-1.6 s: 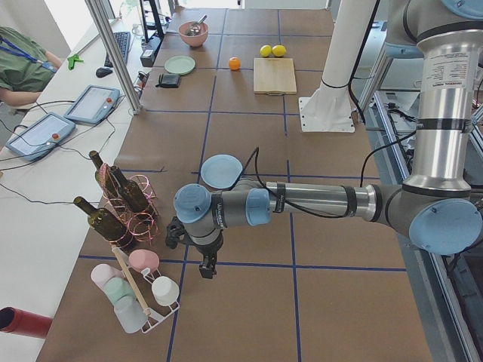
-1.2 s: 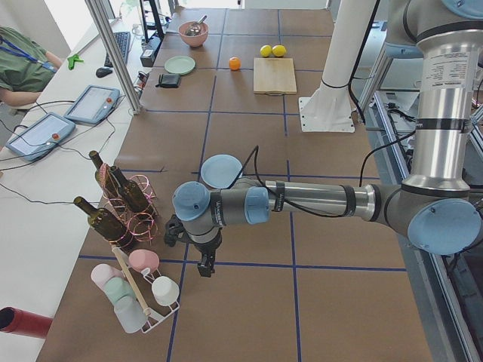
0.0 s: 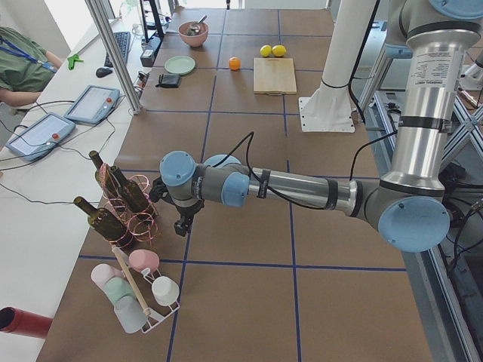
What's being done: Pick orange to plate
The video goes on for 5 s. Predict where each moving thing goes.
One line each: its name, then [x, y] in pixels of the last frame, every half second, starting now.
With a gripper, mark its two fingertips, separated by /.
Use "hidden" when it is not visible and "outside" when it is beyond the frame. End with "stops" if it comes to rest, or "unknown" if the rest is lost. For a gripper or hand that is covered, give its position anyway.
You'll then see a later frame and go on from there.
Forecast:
light blue plate: [222, 171] [222, 171] [222, 171] [222, 171] [222, 171] [222, 171] [222, 171] [223, 167] [214, 147] [201, 119] [223, 109]
robot's left gripper: [189, 235]/[202, 212] [187, 215]/[196, 194] [207, 201]/[210, 182] [218, 198]/[219, 180] [221, 198]/[222, 181] [222, 197]/[223, 183] [222, 192]/[223, 185] [221, 180]/[221, 180] [200, 148]/[200, 148] [212, 124]/[212, 123] [226, 120]/[226, 119]
robot's right gripper: [230, 9]/[229, 3] [230, 12]/[229, 7] [229, 12]/[229, 7] [228, 12]/[228, 7] [228, 12]/[228, 6] [228, 12]/[228, 6] [228, 12]/[228, 7] [227, 12]/[227, 6] [226, 14]/[226, 9] [225, 28]/[226, 22] [227, 39]/[228, 33]

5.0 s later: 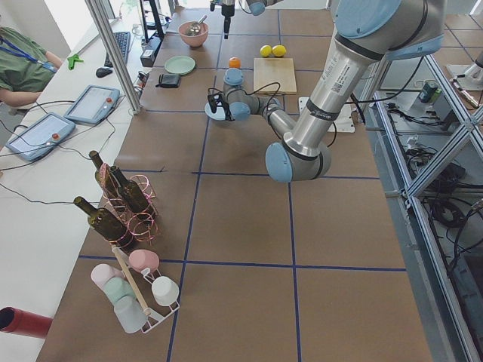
orange: [235, 63] [235, 63] [235, 63] [235, 63] [235, 63] [235, 63] [235, 63] [234, 61] [231, 67] [228, 78] [228, 90]
robot's left gripper: [225, 120]/[225, 119] [231, 124]/[230, 119] [223, 125]/[219, 110] [218, 125]/[215, 109] [218, 125]/[215, 109] [218, 125]/[215, 110] [218, 125]/[215, 109] [214, 129]/[216, 113] [204, 137]/[211, 123] [208, 154]/[214, 140] [195, 168]/[203, 153]
robot's right gripper: [227, 38]/[228, 32] [228, 44]/[229, 38] [231, 55]/[232, 47] [235, 64]/[235, 55] [237, 68]/[237, 59] [235, 70]/[234, 61] [235, 69]/[234, 62] [233, 65]/[232, 59] [229, 69]/[228, 63] [226, 83]/[226, 76] [223, 101]/[223, 93]

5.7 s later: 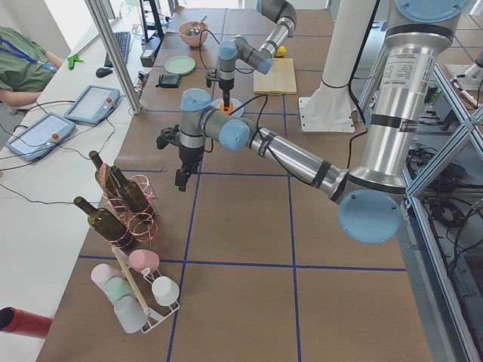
robot's left gripper: [183, 189]/[194, 173] [181, 203]/[194, 187] [181, 225]/[194, 205] [195, 248]/[206, 224] [203, 258]/[213, 232] [204, 259]/[213, 233] [205, 260]/[214, 234] [205, 261]/[214, 235] [206, 262]/[215, 236] [211, 266]/[219, 239] [214, 267]/[219, 240]
robot's right gripper: [226, 111]/[225, 101] [223, 101]/[223, 91] [224, 66]/[223, 57] [221, 37]/[218, 29] [222, 20]/[219, 13] [228, 8]/[225, 2] [236, 4]/outside [238, 5]/outside stops

